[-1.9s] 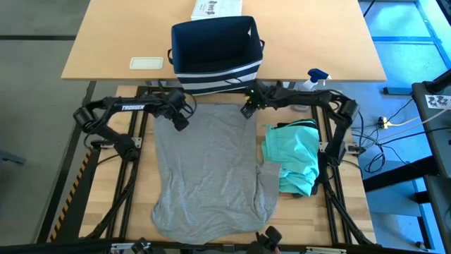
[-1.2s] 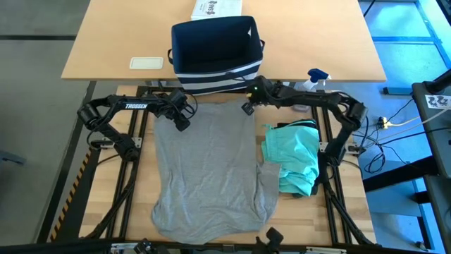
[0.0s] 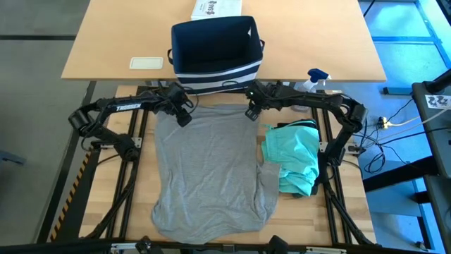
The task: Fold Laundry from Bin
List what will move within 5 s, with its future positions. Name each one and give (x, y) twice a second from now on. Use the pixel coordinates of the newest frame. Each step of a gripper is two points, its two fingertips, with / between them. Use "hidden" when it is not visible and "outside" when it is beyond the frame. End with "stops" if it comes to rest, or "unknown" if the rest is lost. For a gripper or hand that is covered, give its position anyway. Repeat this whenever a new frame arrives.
robot's left gripper: (183, 110)/(187, 114) (178, 104)/(182, 108) (176, 106)/(180, 110) (177, 106)/(181, 110) (179, 108)/(183, 112) (176, 105)/(180, 109) (173, 98)/(177, 102) (167, 99)/(172, 103) (166, 101)/(170, 105) (161, 99)/(166, 103) (166, 99)/(170, 103)
robot's right gripper: (253, 106)/(259, 99) (239, 110)/(243, 105) (237, 109)/(239, 105) (237, 107)/(240, 104) (238, 108)/(239, 107) (244, 101)/(244, 100) (242, 99)/(242, 98) (240, 100)/(240, 100) (245, 95)/(247, 93) (245, 96)/(249, 90) (240, 97)/(244, 91)

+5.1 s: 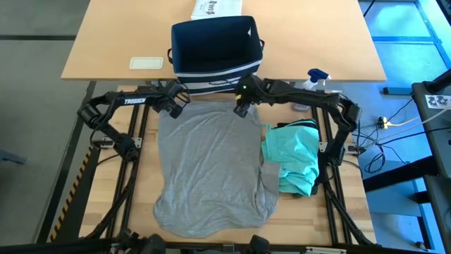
robot's left gripper: (164, 99)/(169, 103) (159, 92)/(163, 96) (165, 93)/(170, 97) (169, 95)/(173, 100) (166, 98)/(169, 102) (162, 96)/(165, 98) (159, 89)/(162, 92) (178, 125)/(179, 129) (179, 166)/(180, 170) (161, 191)/(160, 196) (156, 192)/(156, 204)
robot's right gripper: (239, 100)/(242, 93) (236, 103)/(240, 97) (237, 104)/(241, 97) (236, 107)/(239, 101) (237, 108)/(240, 101) (238, 108)/(241, 102) (243, 113)/(246, 105) (250, 140)/(252, 132) (261, 172)/(264, 164) (255, 170)/(257, 162) (238, 173)/(239, 165)

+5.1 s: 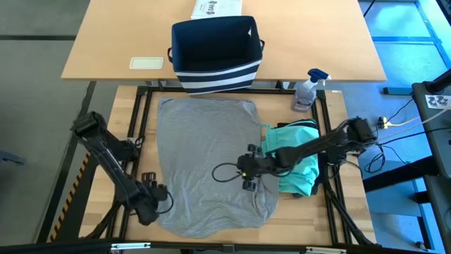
robot's left gripper: (156, 192)/(155, 204) (155, 199)/(152, 209) (162, 199)/(159, 207) (156, 200)/(156, 200) (143, 212)/(143, 212) (144, 208)/(144, 212) (146, 205)/(146, 212) (144, 207)/(145, 218) (148, 206)/(149, 217) (153, 198)/(155, 206) (138, 196)/(138, 196)
robot's right gripper: (238, 173)/(239, 165) (235, 168)/(236, 160) (232, 163)/(234, 156) (233, 157)/(235, 150) (234, 156)/(237, 149) (235, 154)/(238, 148) stops

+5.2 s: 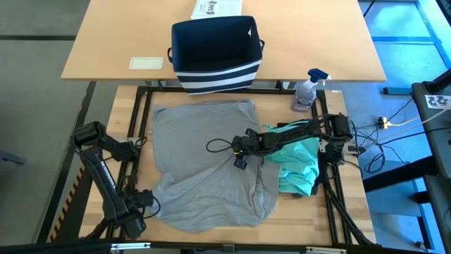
robot's left gripper: (132, 197)/(132, 197) (133, 182)/(133, 183) (116, 191)/(116, 197) (145, 189)/(144, 196) (153, 190)/(151, 197) (149, 192)/(145, 198) (139, 212)/(137, 217) (131, 204)/(129, 209) (130, 192)/(129, 197) (151, 201)/(150, 206) (186, 206)/(185, 212)

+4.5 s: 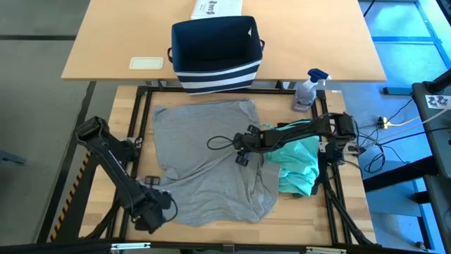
robot's left gripper: (151, 201)/(150, 206) (186, 206)/(185, 212) (196, 191)/(195, 197) (199, 185)/(199, 190) (201, 186)/(200, 191) (201, 186)/(201, 191) (201, 186)/(201, 191) (202, 184)/(202, 189) (204, 181)/(203, 186) (220, 176)/(220, 182) (240, 165)/(236, 177)
robot's right gripper: (238, 148)/(241, 142) (237, 152)/(239, 145) (262, 176)/(264, 168) (277, 169)/(282, 163) (277, 169)/(282, 164) (275, 170)/(280, 164) (277, 170)/(280, 167) (277, 166)/(277, 166) (271, 166)/(271, 166) (261, 171)/(261, 171) (255, 175)/(255, 175)

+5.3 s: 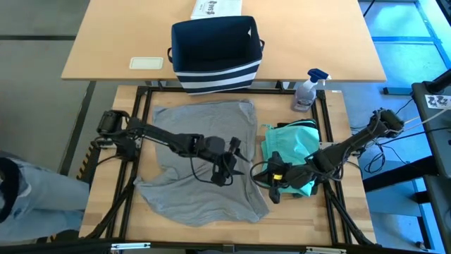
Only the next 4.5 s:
robot's left gripper: (248, 164)/(244, 175) (250, 169)/(243, 180) (249, 174)/(242, 183) (243, 180)/(240, 184) (238, 188)/(238, 188) (223, 200)/(223, 200) stops
robot's right gripper: (253, 178)/(253, 178) (248, 176)/(248, 176) (241, 177)/(241, 177) (241, 178)/(241, 178) (240, 177)/(240, 173) (245, 175)/(245, 167) (243, 179)/(241, 171) (241, 180)/(238, 169) (239, 176)/(237, 164) (239, 175)/(237, 163)

